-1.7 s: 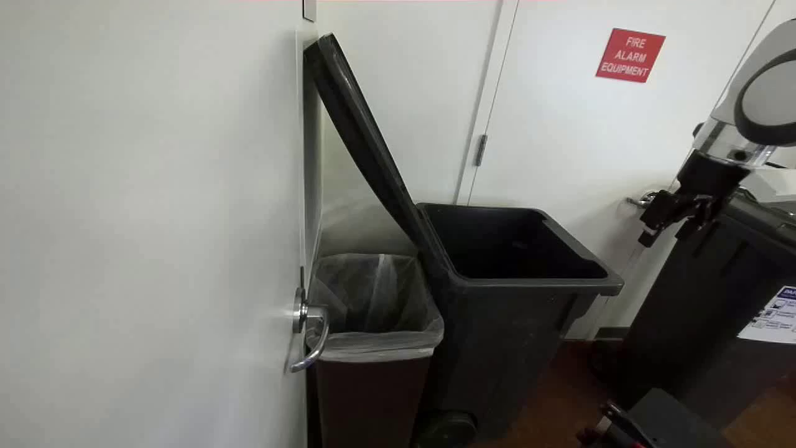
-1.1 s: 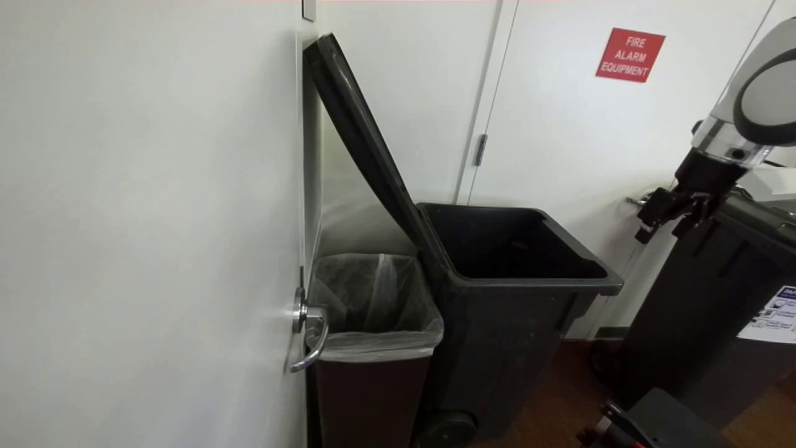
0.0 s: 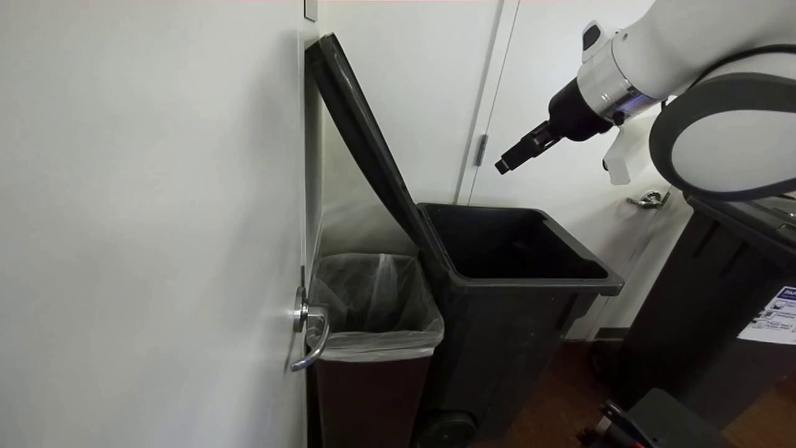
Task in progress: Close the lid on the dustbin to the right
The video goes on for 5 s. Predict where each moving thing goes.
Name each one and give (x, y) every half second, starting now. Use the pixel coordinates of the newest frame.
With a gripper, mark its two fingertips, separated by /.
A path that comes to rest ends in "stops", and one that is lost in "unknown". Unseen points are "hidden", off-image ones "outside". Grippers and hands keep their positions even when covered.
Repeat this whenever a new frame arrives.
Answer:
black dustbin lid: (372, 147) (372, 147) (372, 147) (372, 147) (372, 147) (372, 147) (372, 147) (372, 147) (372, 147) (383, 143) (409, 135)
gripper: (531, 145)/(501, 167) (523, 140)/(493, 164) (460, 123)/(427, 150) (442, 116)/(407, 141) (431, 120)/(397, 148) (413, 126)/(377, 152) (403, 124)/(366, 146) (391, 117)/(354, 139) (372, 117)/(354, 129) (369, 114)/(364, 117) (417, 99)/(412, 101)

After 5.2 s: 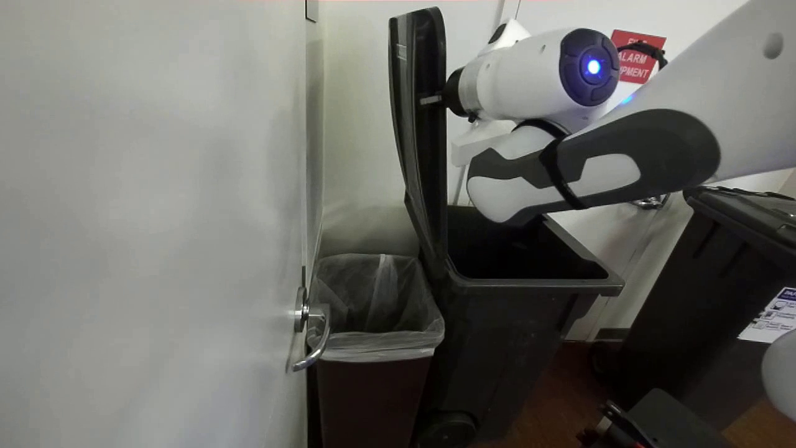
black dustbin lid: (420, 132) (446, 131) (462, 133) (466, 136) (484, 146) (498, 157) (506, 168) (509, 173) (512, 183) (513, 207) (510, 226)
gripper: (434, 97)/(429, 98) (468, 96)/(463, 96) (493, 102)/(489, 101) (497, 102)/(493, 101) (532, 113)/(528, 111) (553, 129)/(550, 126) (568, 144)/(565, 141) (569, 148)/(567, 145) (578, 161)/(576, 157) (590, 201)/(588, 197) (586, 240)/(585, 237)

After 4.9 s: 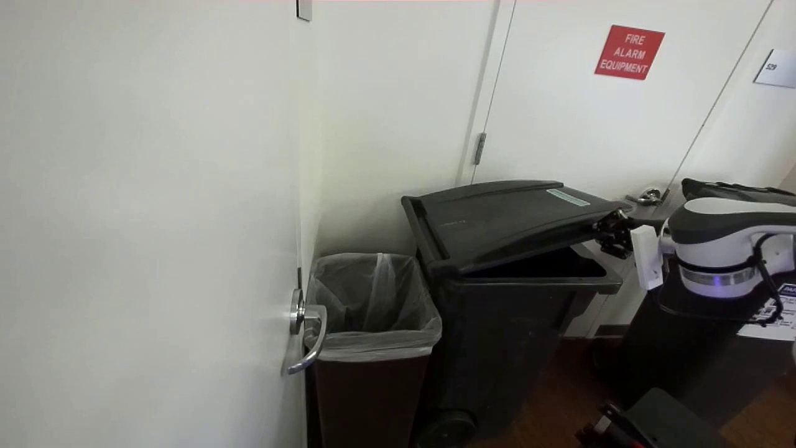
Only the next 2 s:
gripper: (588, 233)/(587, 229) (582, 252)/(582, 249) (563, 278)/(561, 261) (550, 288)/(538, 255) (550, 270)/(531, 238)

